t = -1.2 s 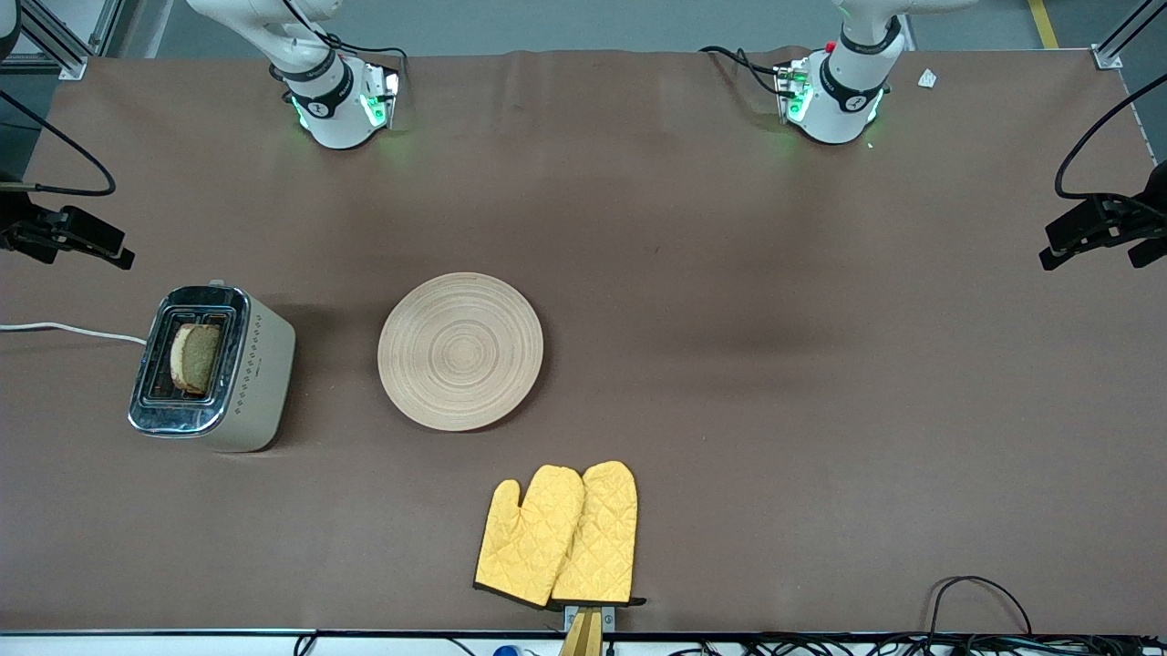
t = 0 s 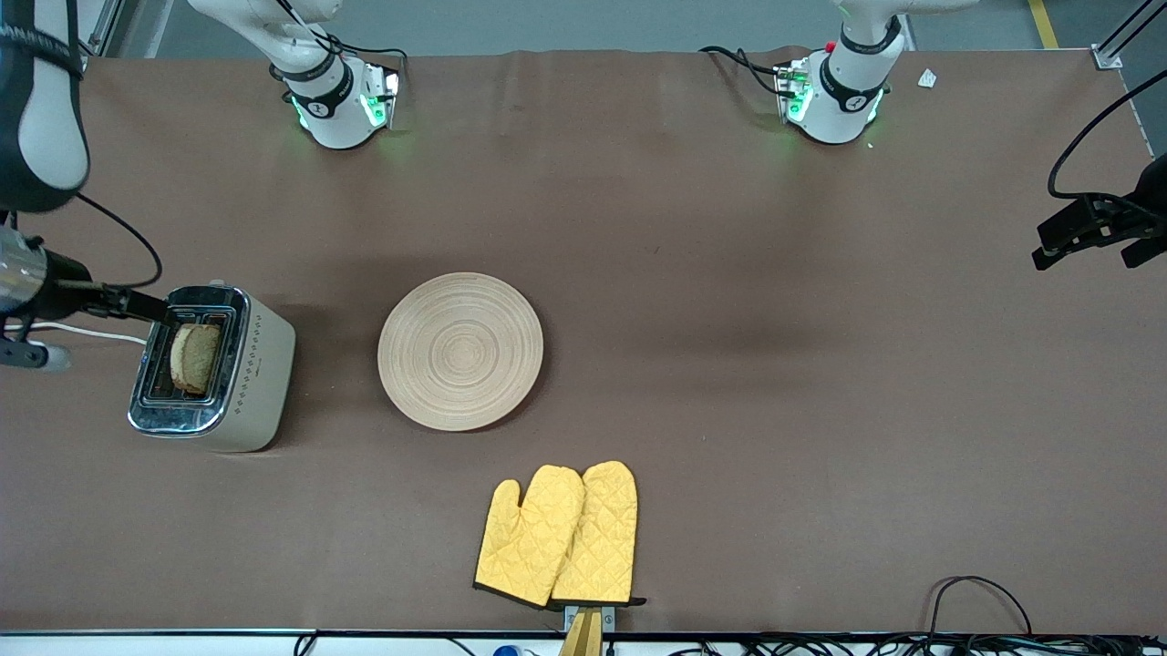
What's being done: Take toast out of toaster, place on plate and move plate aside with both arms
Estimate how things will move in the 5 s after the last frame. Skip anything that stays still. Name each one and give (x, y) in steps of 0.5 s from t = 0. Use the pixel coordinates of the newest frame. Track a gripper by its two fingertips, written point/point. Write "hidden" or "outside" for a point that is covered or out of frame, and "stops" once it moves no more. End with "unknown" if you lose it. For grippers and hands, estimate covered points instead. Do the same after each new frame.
slice of toast: (193, 357) (193, 357) (191, 342) (189, 323) (321, 340) (455, 358) (457, 364) (435, 362) stops
robot's left gripper: (1040, 263)/(1123, 261) (1040, 263)/(1123, 261) (1040, 263)/(1123, 261) (1040, 263)/(1123, 260) (1040, 263)/(1123, 260) (1041, 263)/(1124, 260) (1041, 263)/(1123, 260) (955, 260)/(1019, 264) (801, 328)/(839, 328) (622, 357)/(658, 353) (542, 358)/(575, 355)
robot's right gripper: (108, 310)/(168, 318) (155, 350)/(207, 358) (181, 354)/(192, 355) (136, 318)/(144, 318) (309, 324)/(315, 324) (460, 344)/(466, 344) (420, 367)/(425, 366) (393, 347)/(413, 345) (348, 312)/(392, 307) (184, 298)/(243, 293) (48, 295)/(123, 294)

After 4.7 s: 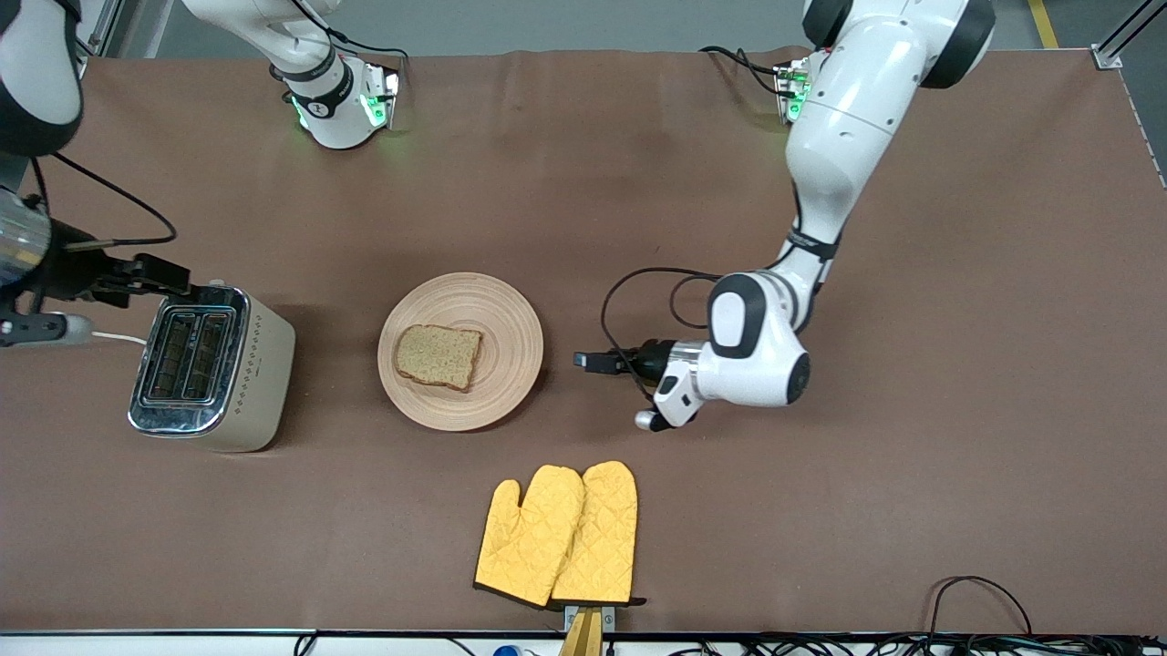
slice of toast: (438, 357) (438, 357) (437, 358) (444, 362) (484, 372) (677, 362) (798, 362) (815, 364) stops
round wooden plate: (459, 352) (459, 352) (459, 352) (466, 356) (507, 367) (707, 359) (829, 359) (845, 360) stops
robot's left gripper: (573, 359)/(606, 354) (527, 355)/(559, 354) (503, 344)/(528, 346) (518, 355)/(523, 356) (563, 371)/(568, 372) (773, 373)/(775, 375) (908, 364)/(908, 366) (909, 366)/(909, 367) (919, 369)/(920, 373) (984, 374)/(1006, 394) (992, 372)/(1056, 387)
robot's right gripper: (126, 300)/(191, 296) (11, 284)/(92, 285) (20, 280)/(100, 280) (11, 275)/(88, 278) (11, 267)/(87, 270) (11, 263)/(87, 266) (21, 265)/(97, 267) (22, 265)/(99, 266) outside/(58, 257) outside/(69, 253) outside/(76, 247)

